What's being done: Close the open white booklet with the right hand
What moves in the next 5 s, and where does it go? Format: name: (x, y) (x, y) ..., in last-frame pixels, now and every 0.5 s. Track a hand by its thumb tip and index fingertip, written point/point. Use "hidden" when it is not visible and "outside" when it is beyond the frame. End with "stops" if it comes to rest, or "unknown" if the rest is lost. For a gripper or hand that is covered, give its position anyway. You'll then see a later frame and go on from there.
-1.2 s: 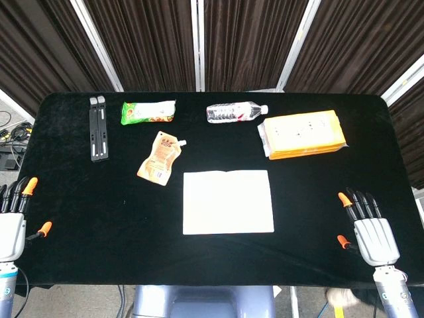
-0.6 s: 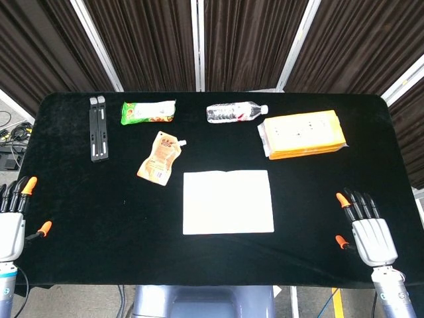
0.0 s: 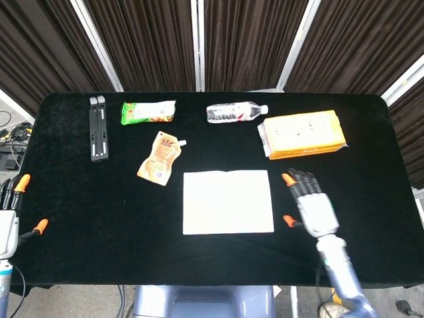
white booklet: (227, 202) (227, 202) (227, 202) (227, 202) (227, 202) (227, 202) (229, 195) (237, 184) (249, 177) (255, 185) (256, 192)
left robot hand: (46, 221)/(28, 176) (45, 220)/(26, 175) (42, 220)/(22, 174) (37, 219)/(14, 173) (32, 219)/(5, 173) (30, 219)/(3, 173) (30, 219)/(2, 173) (32, 219)/(4, 173) (35, 219)/(6, 173) (36, 220)/(8, 173) (37, 220)/(10, 174)
right robot hand: (285, 217)/(284, 175) (245, 227)/(241, 188) (228, 234)/(223, 195) (220, 236)/(217, 197) (215, 236)/(213, 197) (214, 235)/(213, 197) (215, 224)/(217, 189) (227, 209)/(234, 179) (243, 202)/(254, 174) (262, 195)/(277, 168) (275, 198)/(294, 166)

